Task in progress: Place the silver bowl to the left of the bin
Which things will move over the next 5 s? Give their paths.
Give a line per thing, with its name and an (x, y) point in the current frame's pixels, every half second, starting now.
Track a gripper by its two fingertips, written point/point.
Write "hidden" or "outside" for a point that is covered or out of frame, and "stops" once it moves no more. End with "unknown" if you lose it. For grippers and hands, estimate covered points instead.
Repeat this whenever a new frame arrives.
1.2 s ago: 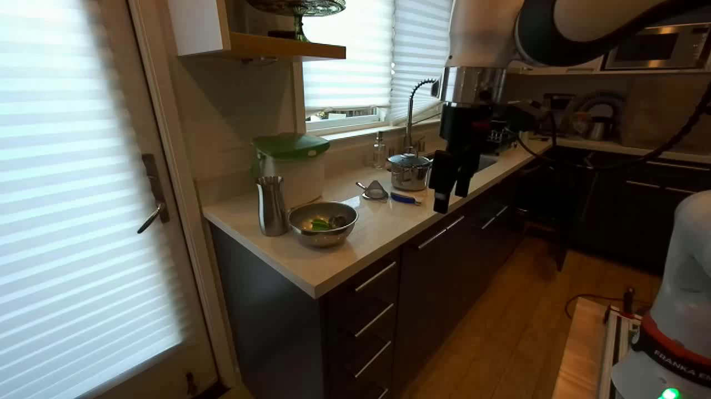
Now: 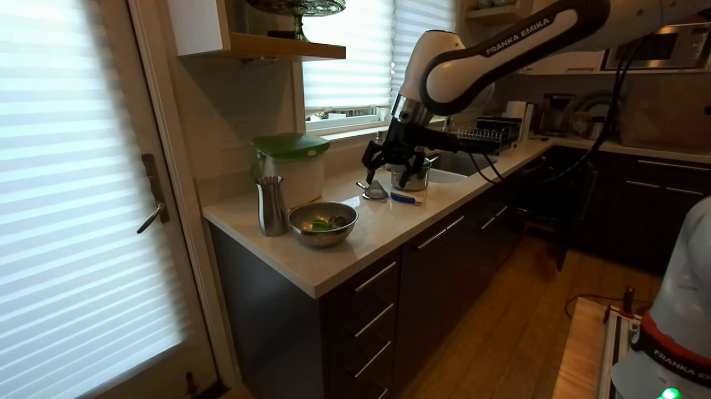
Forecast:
silver bowl with food: (322, 224) (322, 224) (322, 224) (322, 224) (322, 224) (322, 224) (323, 225) (335, 201) (346, 183) (353, 175) (351, 177)
gripper: (401, 186)/(371, 183) (405, 195)/(376, 193) (405, 197)/(378, 195) (393, 211)/(365, 208) (374, 217)/(348, 211) (363, 223)/(347, 219) (356, 224)/(353, 223) (361, 208)/(359, 207) (387, 177)/(385, 176) (380, 181)/(377, 180) (375, 186)/(374, 185)

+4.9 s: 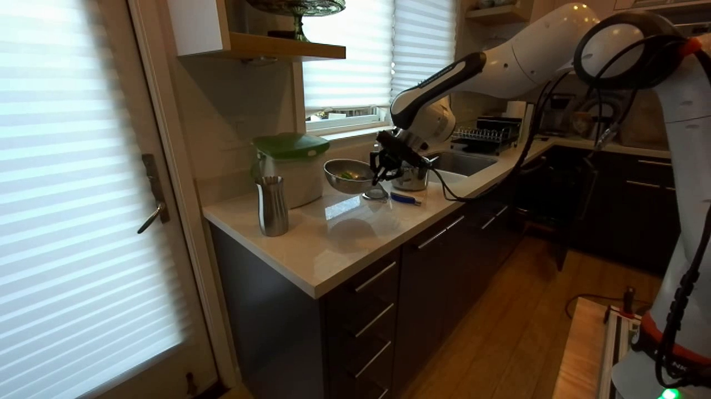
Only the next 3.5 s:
gripper: (375, 185)/(373, 184) (382, 186)/(380, 184) (383, 184)/(382, 183) (372, 181)/(371, 179) (366, 180)/(364, 179) (362, 183)/(361, 182) (364, 179)/(358, 172) (379, 157)/(364, 144)

